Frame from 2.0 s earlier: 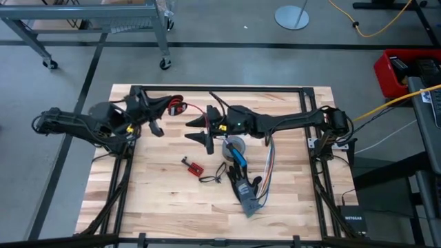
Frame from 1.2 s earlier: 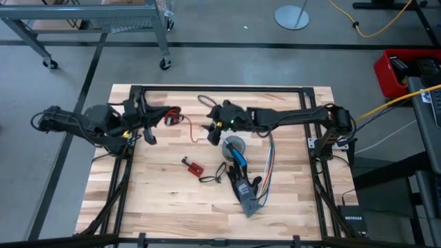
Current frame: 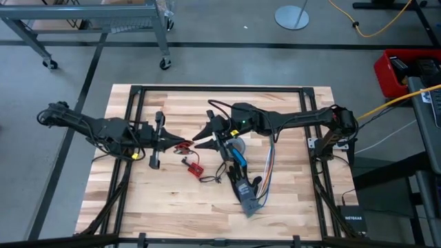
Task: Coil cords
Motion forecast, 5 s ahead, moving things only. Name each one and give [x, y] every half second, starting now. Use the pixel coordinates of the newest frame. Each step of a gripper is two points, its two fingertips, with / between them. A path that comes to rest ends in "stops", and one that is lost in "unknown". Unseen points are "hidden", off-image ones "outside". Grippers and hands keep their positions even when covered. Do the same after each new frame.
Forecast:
spool of red wire: [183, 148] [186, 149] [186, 149] [187, 149] [187, 143] [188, 117] [189, 101] [189, 101] [189, 110] [192, 122] [194, 124]
robot's left gripper: [184, 140]/[184, 140] [188, 141]/[188, 141] [189, 142]/[189, 142] [189, 141]/[189, 142] [179, 129]/[179, 136] [178, 131]/[178, 136] [191, 130]/[193, 134] [197, 130]/[199, 134] [192, 128]/[192, 128] [184, 121]/[184, 121] [183, 118]/[183, 118]
robot's right gripper: [194, 146]/[192, 140] [193, 146]/[192, 139] [193, 146]/[192, 140] [192, 143]/[192, 143] [192, 143]/[192, 143] [195, 111]/[195, 110] [196, 99]/[196, 98] [196, 99]/[196, 98] [196, 106]/[196, 106] [197, 118]/[197, 118] [201, 118]/[201, 118]

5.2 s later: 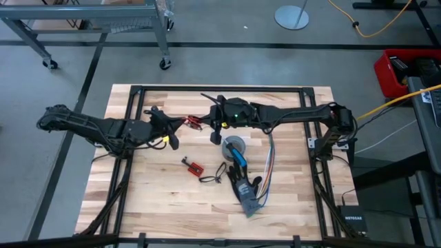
spool of red wire: [194, 123] [191, 118] [188, 113] [187, 110] [185, 110] [186, 111] [189, 112] [190, 112] [192, 115] [199, 122] [204, 127]
robot's left gripper: [185, 118]/[185, 118] [187, 120]/[187, 121] [190, 117]/[190, 117] [199, 120]/[199, 120] [198, 123]/[198, 123] [196, 126]/[196, 126] [195, 129]/[197, 132] [193, 129]/[195, 134] [191, 132]/[192, 132] [187, 130]/[187, 130] [187, 126]/[187, 127]
robot's right gripper: [200, 120]/[200, 120] [200, 113]/[200, 113] [197, 107]/[197, 107] [193, 107]/[193, 107] [190, 107]/[190, 107] [195, 107]/[195, 107] [195, 109]/[195, 109] [196, 109]/[196, 109] [198, 112]/[198, 112] [203, 122]/[203, 122] [210, 125]/[210, 125]

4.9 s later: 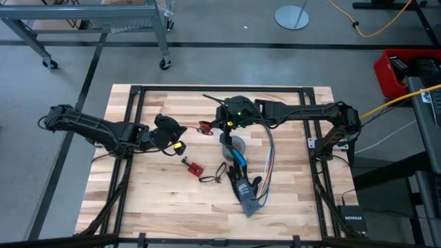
spool of red wire: [205, 128] [202, 125] [194, 123] [189, 118] [186, 115] [185, 114] [189, 115] [193, 116] stops
robot's left gripper: [186, 127]/[186, 128] [193, 125]/[193, 125] [195, 126]/[195, 126] [195, 125]/[196, 126] [195, 126]/[197, 128] [195, 129]/[195, 130] [191, 136]/[192, 136] [189, 140]/[191, 143] [191, 142]/[194, 146] [198, 143]/[200, 147] [199, 138]/[201, 142]
robot's right gripper: [210, 126]/[210, 126] [208, 121]/[208, 121] [200, 120]/[200, 120] [195, 116]/[196, 116] [191, 114]/[191, 114] [191, 113]/[191, 113] [196, 109]/[196, 108] [201, 112]/[201, 112] stops

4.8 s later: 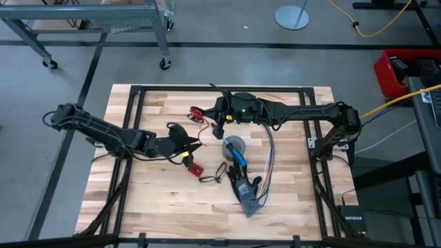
spool of red wire: [196, 114] [195, 115] [196, 126] [205, 134] [199, 129] [194, 124] [189, 121] [189, 121] [192, 127] [194, 133] [197, 141]
robot's left gripper: [198, 140]/[201, 144] [199, 139]/[200, 141] [193, 139]/[193, 139] [188, 135]/[188, 135] [194, 133]/[194, 133] [197, 132]/[197, 132] [199, 132]/[199, 132] [198, 134]/[198, 135] [196, 135]/[196, 135] [196, 138]/[196, 138] [195, 141]/[195, 141]
robot's right gripper: [203, 113]/[203, 112] [202, 113]/[202, 113] [202, 122]/[202, 122] [210, 131]/[210, 131] [209, 128]/[209, 128] [199, 124]/[199, 123] [193, 119]/[194, 119] [194, 120]/[194, 120] [197, 126]/[197, 126] [199, 132]/[199, 132] [202, 138]/[202, 138]

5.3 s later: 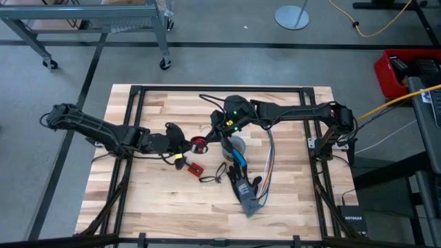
spool of red wire: [199, 145] [200, 147] [200, 148] [201, 149] [201, 148] [199, 147] [197, 144] [191, 139] [179, 137] [165, 130] [160, 131]
robot's left gripper: [195, 143]/[195, 144] [197, 145]/[198, 149] [198, 149]/[199, 153] [200, 150]/[200, 151] [200, 148]/[200, 148] [200, 147]/[200, 147] [200, 146]/[200, 146] [193, 143]/[193, 143] [180, 141]/[180, 141] [166, 135]/[166, 135] [161, 136]/[161, 136]
robot's right gripper: [203, 143]/[203, 143] [204, 145]/[204, 145] [204, 145]/[204, 144] [205, 146]/[205, 146] [204, 146]/[204, 146] [202, 145]/[201, 140] [202, 143]/[200, 135] [202, 135]/[201, 128] [205, 134]/[204, 127] [215, 124]/[212, 116] [233, 123]/[229, 113]

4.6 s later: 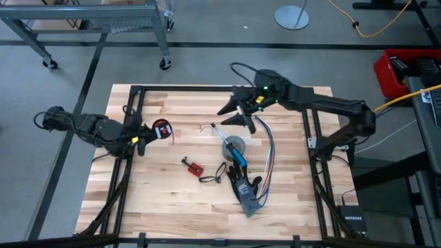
spool of red wire: [162, 129] [160, 132] [164, 133] [168, 136] [174, 142] [173, 146] [173, 152] stops
robot's left gripper: [164, 134]/[164, 134] [162, 137]/[162, 137] [169, 140]/[169, 140] [172, 143]/[172, 143] [176, 149]/[176, 149] [175, 153]/[175, 153] [173, 160]/[173, 160] [172, 161]/[174, 160] [165, 178]/[169, 177] [170, 175]/[169, 175] [173, 155]/[172, 157]
robot's right gripper: [219, 123]/[216, 115] [233, 121]/[230, 112] [236, 115]/[233, 105] [236, 107]/[234, 96] [236, 107]/[234, 96] [236, 107]/[233, 96] [236, 109]/[234, 98] [236, 110]/[234, 100] [236, 110]/[234, 100] [261, 107]/[258, 95] [289, 120]/[285, 109]

